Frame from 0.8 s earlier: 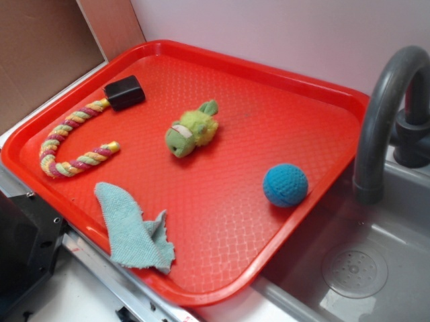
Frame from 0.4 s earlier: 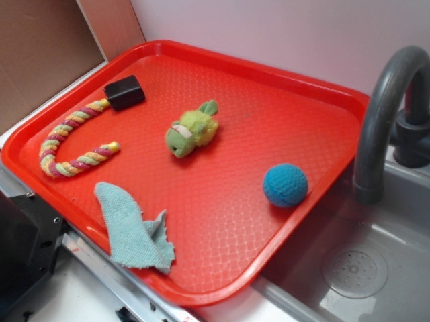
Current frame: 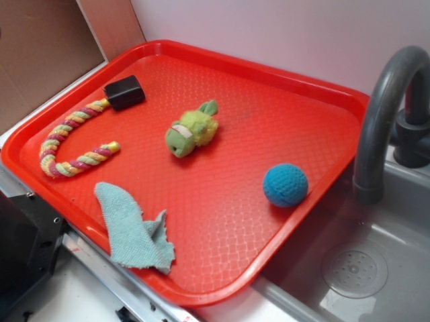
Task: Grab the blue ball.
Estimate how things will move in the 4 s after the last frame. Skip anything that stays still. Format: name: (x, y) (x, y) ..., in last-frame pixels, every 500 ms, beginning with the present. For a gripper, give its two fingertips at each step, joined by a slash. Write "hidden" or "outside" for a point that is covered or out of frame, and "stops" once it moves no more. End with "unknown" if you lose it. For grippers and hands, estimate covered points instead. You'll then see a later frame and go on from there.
blue ball: (286, 185) (286, 185) (286, 185) (285, 186) (285, 188) (283, 192) (284, 195) (283, 195) (234, 142)
robot's right gripper: outside/(4, 31) (69, 26)/(58, 57) (151, 49)/(131, 89) (231, 87)/(211, 126) (291, 137)/(264, 174) (306, 172)/(272, 210) (316, 187)/(285, 223) (311, 192)/(291, 217) (247, 140)/(245, 166)

